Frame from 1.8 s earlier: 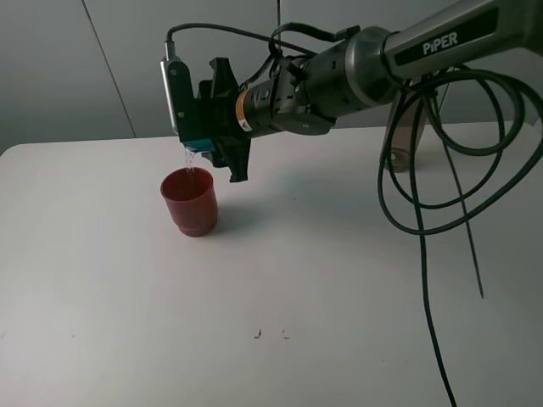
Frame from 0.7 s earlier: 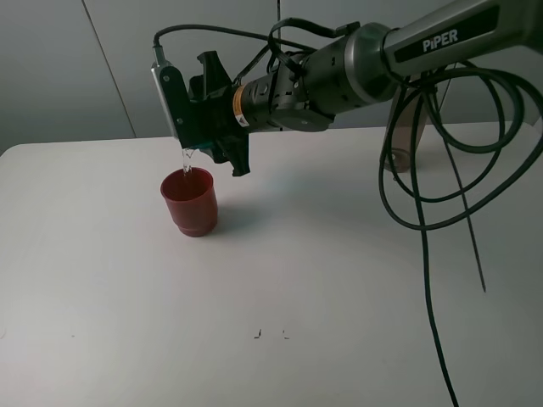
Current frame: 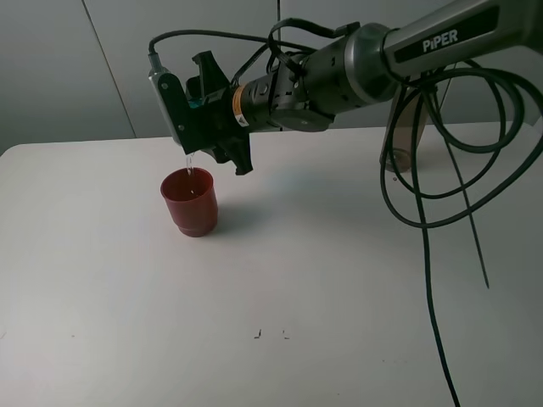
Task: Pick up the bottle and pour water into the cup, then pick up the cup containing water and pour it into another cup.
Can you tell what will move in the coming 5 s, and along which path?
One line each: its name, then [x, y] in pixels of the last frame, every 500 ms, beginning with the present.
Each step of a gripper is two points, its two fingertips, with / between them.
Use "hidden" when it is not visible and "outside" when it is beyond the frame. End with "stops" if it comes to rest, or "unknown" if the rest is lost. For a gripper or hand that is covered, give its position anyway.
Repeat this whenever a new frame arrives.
black robot gripper: [204, 148]/[189, 99] [204, 147]/[188, 99] [203, 142]/[183, 96] [202, 140]/[181, 94] [204, 139]/[179, 95] [205, 138]/[177, 97] [207, 137]/[175, 99] stops

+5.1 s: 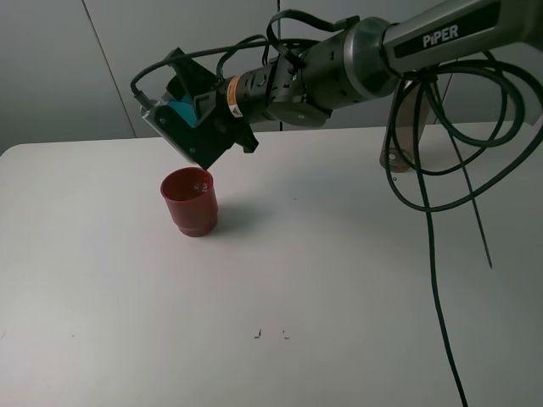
teal translucent cup: [193, 119] [198, 115] [215, 106] [245, 116] [261, 142] [265, 149] [267, 150] [272, 150] [278, 150] stops
black robot gripper: [209, 135]/[173, 102] [192, 139]/[188, 91] [194, 116]/[230, 95] [221, 125]/[259, 109] [238, 147]/[274, 135] [242, 154]/[277, 141] [243, 155]/[280, 142] [249, 155]/[287, 144] [258, 155]/[296, 145] [283, 153]/[316, 144] [352, 180]/[396, 181]

